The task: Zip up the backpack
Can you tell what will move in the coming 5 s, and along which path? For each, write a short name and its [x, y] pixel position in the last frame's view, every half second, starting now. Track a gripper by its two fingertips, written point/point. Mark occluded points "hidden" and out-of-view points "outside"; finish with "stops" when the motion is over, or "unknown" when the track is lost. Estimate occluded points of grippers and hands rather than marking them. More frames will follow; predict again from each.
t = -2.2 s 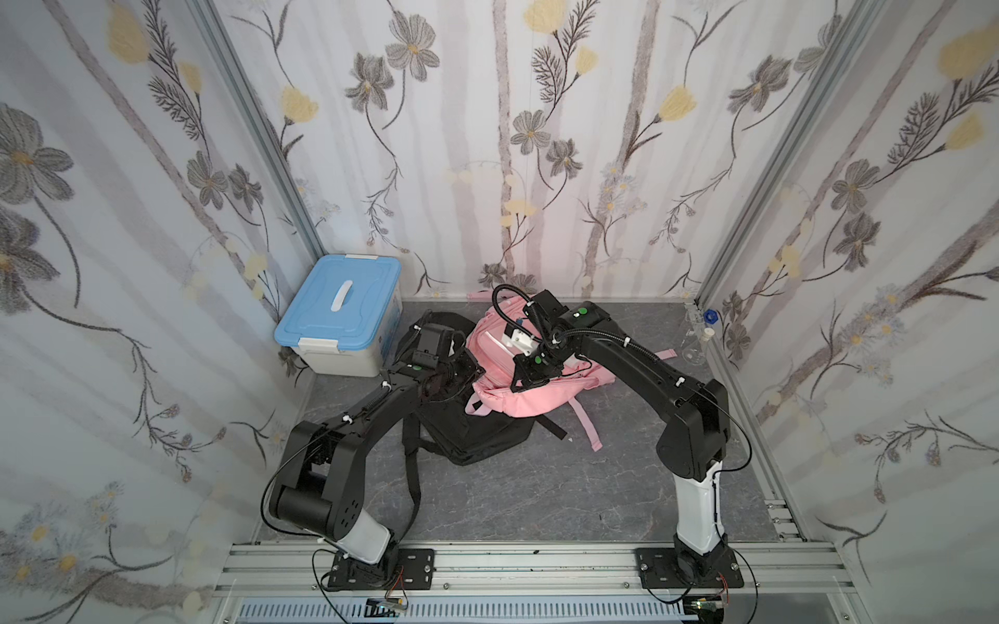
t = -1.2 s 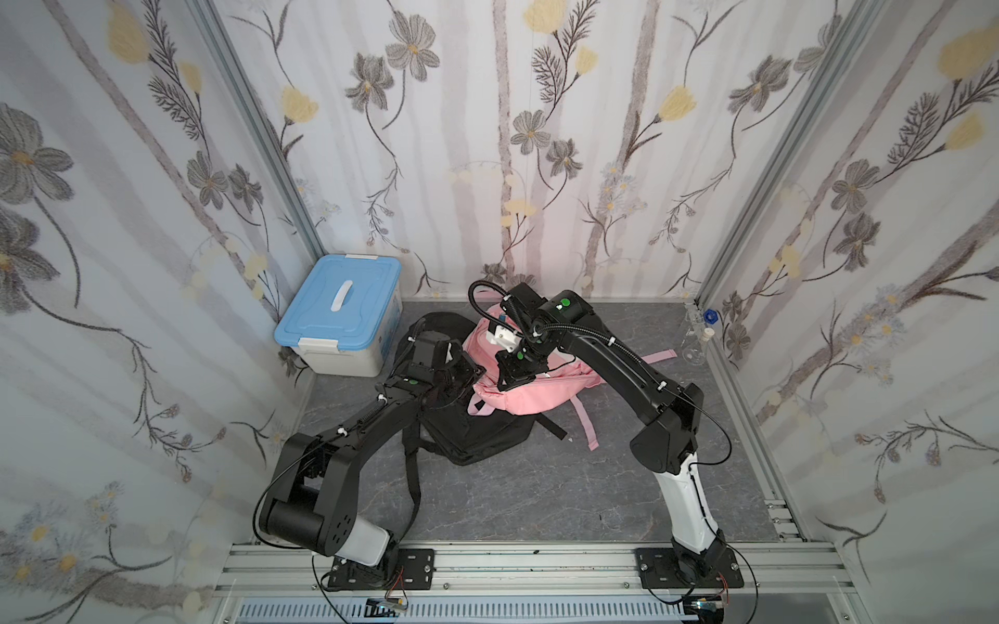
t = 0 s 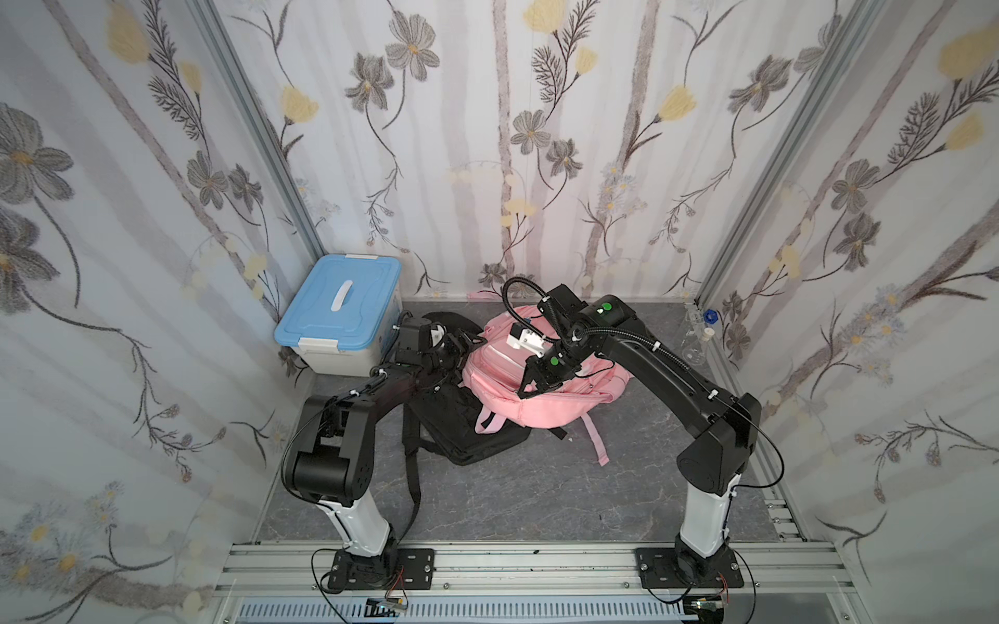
pink backpack: [546, 367] [530, 346] [515, 332] [505, 360] [508, 367] [517, 369] stops
robot's left gripper: [476, 363]/[485, 340] [489, 341]/[489, 339] [469, 296]/[470, 295] [458, 364]/[460, 363] [458, 380]/[460, 379] [459, 383]/[465, 379] [471, 403]/[491, 384] [477, 437]/[497, 418] [473, 421]/[487, 411] [476, 419]/[481, 415] [479, 415]/[481, 414]
robot's right gripper: [521, 396]/[522, 396] [527, 387]/[528, 387] [519, 350]/[520, 350] [519, 386]/[520, 385] [512, 394]/[513, 394] [514, 398]/[516, 397] [540, 412]/[542, 411] [539, 412]/[540, 412] [543, 419]/[544, 419] [542, 423]/[544, 422] [531, 418]/[532, 418]

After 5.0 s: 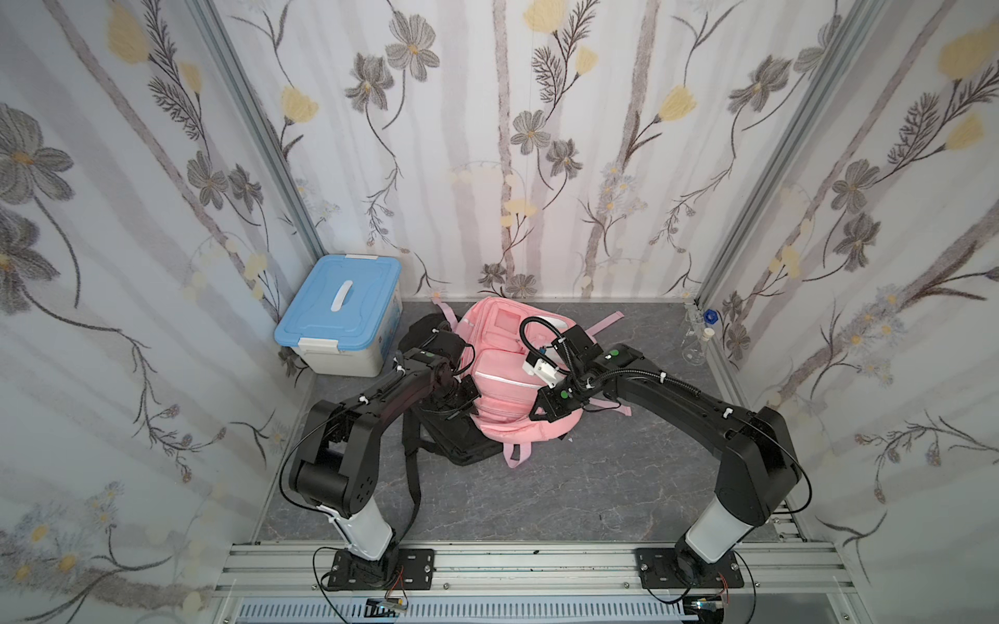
pink backpack: [523, 370] [524, 371] [525, 371] [528, 372] [533, 374] [542, 375] [552, 378] [548, 373] [536, 367] [532, 371] [530, 376]
robot's left gripper: [479, 415]/[481, 414] [478, 416]/[479, 415] [478, 415]/[479, 414] [475, 414]/[476, 414] [461, 407]/[491, 384] [467, 389]/[482, 361] [492, 371]/[497, 347] [506, 339]/[506, 337] [491, 325]/[492, 324] [484, 355]/[486, 354] [480, 360]/[482, 358]
robot's right gripper: [531, 418]/[532, 418] [514, 417]/[516, 417] [493, 421]/[495, 421] [480, 426]/[482, 425] [502, 419]/[503, 418] [527, 416]/[528, 416] [541, 422]/[542, 422] [550, 417]/[551, 417] [544, 399]/[545, 398] [534, 408]/[536, 408] [515, 402]/[517, 401]

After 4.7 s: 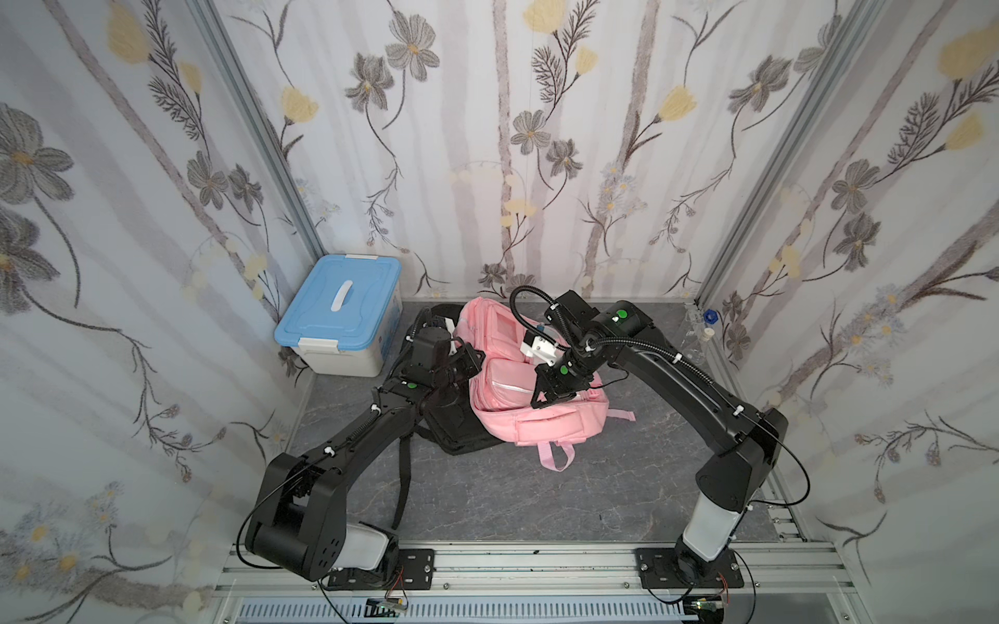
pink backpack: [532, 373] [529, 378] [521, 373] [513, 371] [509, 366] [511, 365] stops
robot's left gripper: [482, 357]/[485, 355] [479, 360]/[481, 359] [469, 346]/[472, 344] [455, 385]/[477, 359] [464, 430]/[482, 400] [486, 394]/[489, 384] [494, 379]/[495, 376] stops
robot's right gripper: [533, 405]/[534, 405] [511, 404]/[513, 404] [567, 383]/[569, 383] [539, 407]/[540, 407] [530, 400]/[531, 400] [536, 410]/[537, 410] [539, 402]/[541, 402] [524, 398]/[525, 398] [503, 397]/[505, 396] [492, 394]/[494, 393] [489, 394]/[491, 394]

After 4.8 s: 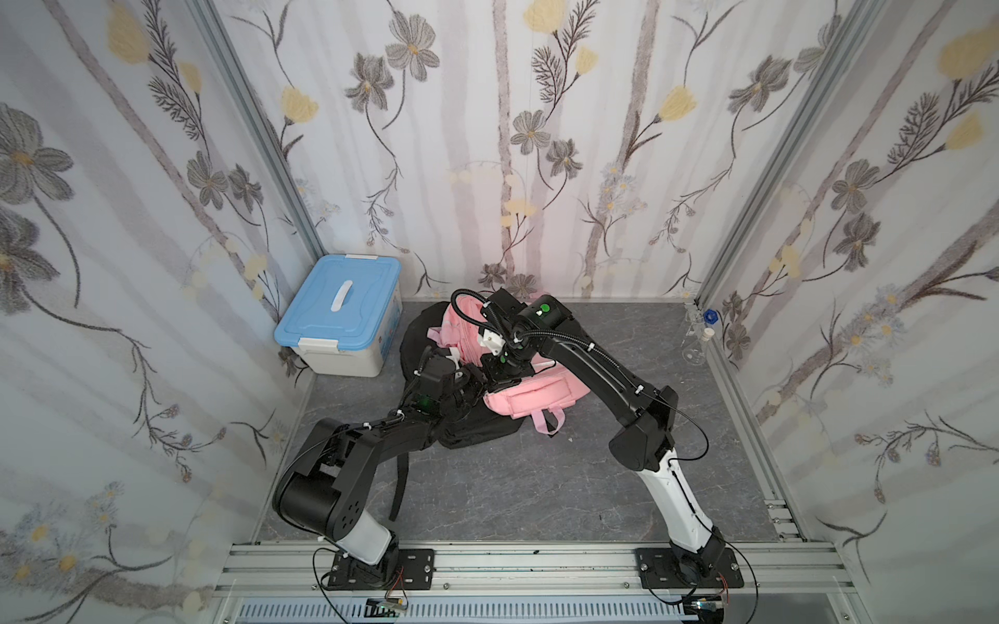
pink backpack: [514, 357] [516, 360] [524, 366] [532, 370] [538, 370] [541, 371] [537, 371] [535, 371] [531, 370] stops
robot's left gripper: [496, 373]/[498, 371] [489, 378]/[502, 356] [476, 382]/[489, 356] [496, 377]/[503, 353] [513, 371]/[514, 367] [511, 370]/[511, 367] [508, 373]/[509, 370] [506, 374]/[507, 370] [503, 375]/[504, 371] [497, 373]/[499, 369] [488, 371]/[502, 345]
robot's right gripper: [488, 390]/[490, 389] [492, 396]/[494, 396] [523, 410]/[524, 410] [530, 413]/[532, 412] [531, 410]/[532, 409] [527, 407]/[529, 406] [511, 413]/[512, 413] [499, 408]/[501, 407] [490, 409]/[492, 409] [486, 406]/[488, 406] [510, 389]/[512, 389]

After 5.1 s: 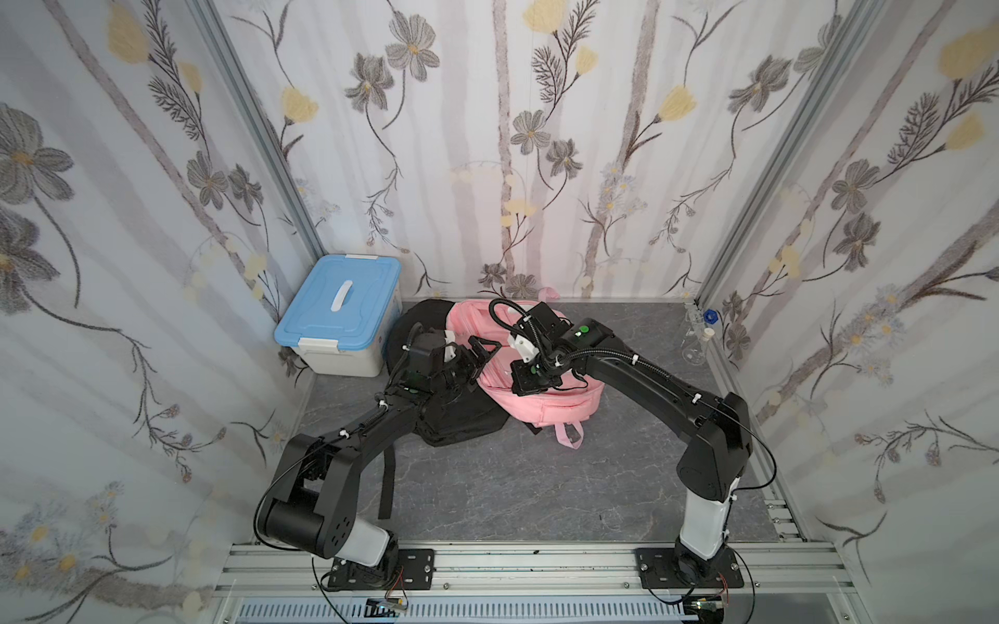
pink backpack: [528, 363] [535, 363] [548, 364] [561, 367] [559, 367] [556, 367] [554, 366] [534, 356] [528, 357] [533, 360] [540, 358]
robot's left gripper: [485, 371]/[499, 345] [490, 375]/[504, 348] [509, 372]/[517, 349] [525, 361]/[526, 358] [523, 360]/[524, 357] [521, 358]/[522, 355] [520, 356]/[521, 353] [507, 339]/[508, 336] [503, 358]/[506, 355] [506, 394]/[520, 383] [512, 380]/[528, 370]
robot's right gripper: [514, 391]/[516, 391] [540, 404]/[542, 403] [546, 401]/[547, 401] [548, 401]/[549, 400] [528, 397]/[530, 396] [513, 389]/[515, 388] [503, 385]/[505, 384] [508, 374]/[510, 373] [544, 382]/[545, 382] [582, 394]/[583, 393] [600, 383]/[601, 383]

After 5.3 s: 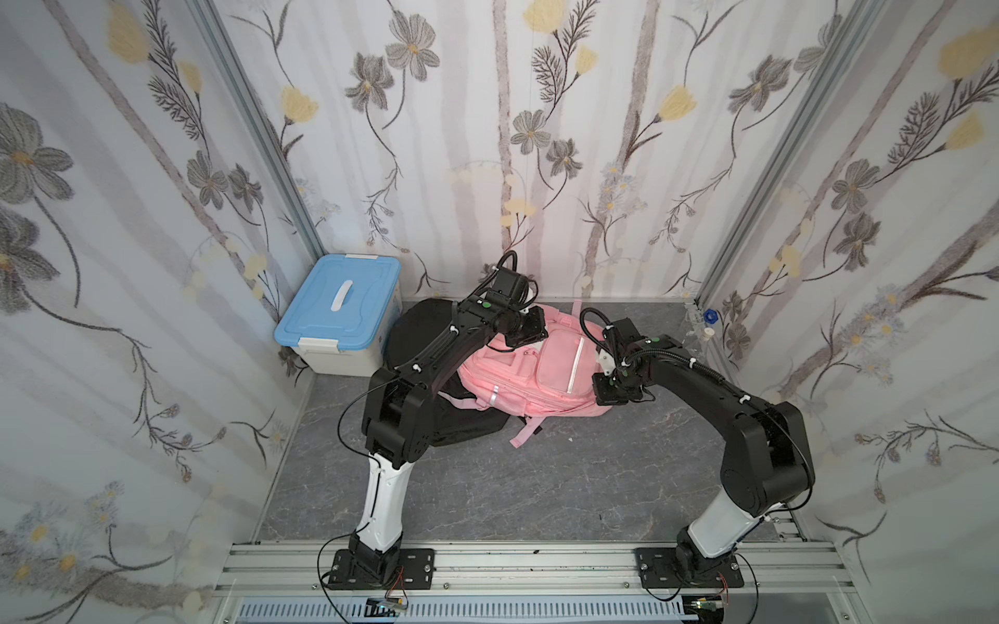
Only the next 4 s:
robot's left gripper: [549, 336]/[550, 336] [545, 356]/[546, 356] [544, 363]/[545, 363] [549, 362]/[550, 362] [549, 362]/[551, 362] [551, 363]/[552, 362] [551, 361]/[554, 361] [489, 330]/[526, 328] [410, 360]/[447, 358]
robot's right gripper: [600, 402]/[602, 402] [594, 394]/[595, 394] [579, 407]/[581, 407] [563, 423]/[565, 423] [539, 428]/[541, 428] [520, 423]/[521, 423] [504, 416]/[521, 414] [594, 358]/[639, 354] [651, 391]/[694, 393]

